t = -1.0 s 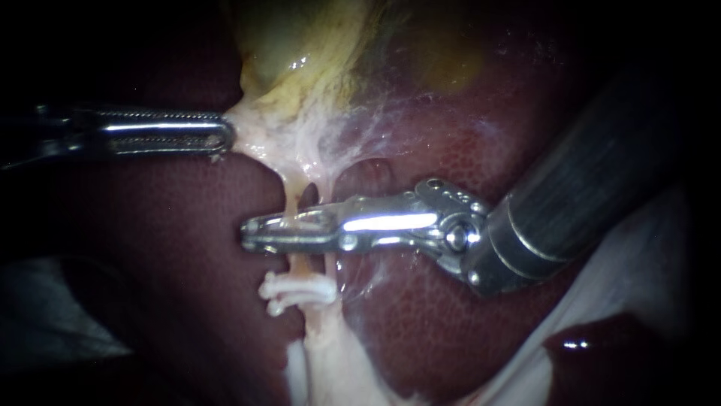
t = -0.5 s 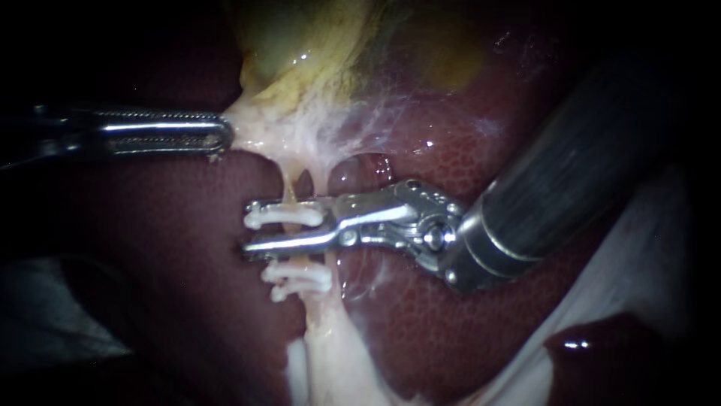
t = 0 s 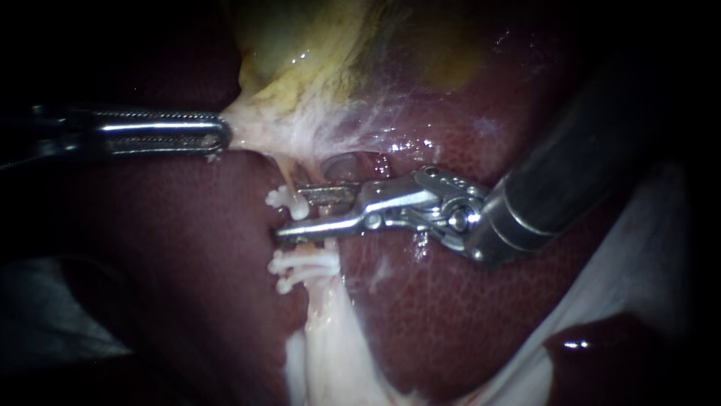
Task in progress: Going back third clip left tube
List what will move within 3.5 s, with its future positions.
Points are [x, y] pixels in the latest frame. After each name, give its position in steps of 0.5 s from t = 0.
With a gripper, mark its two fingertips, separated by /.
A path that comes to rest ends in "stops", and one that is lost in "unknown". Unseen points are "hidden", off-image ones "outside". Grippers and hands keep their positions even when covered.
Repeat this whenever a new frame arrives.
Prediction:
right gripper: [277, 193]/[275, 235] [314, 198]/[312, 257] [291, 200]/[287, 258] [268, 201]/[263, 259] [254, 213]/[248, 267] [266, 233]/[262, 281] [336, 220]/[333, 277] [405, 206]/[404, 272]

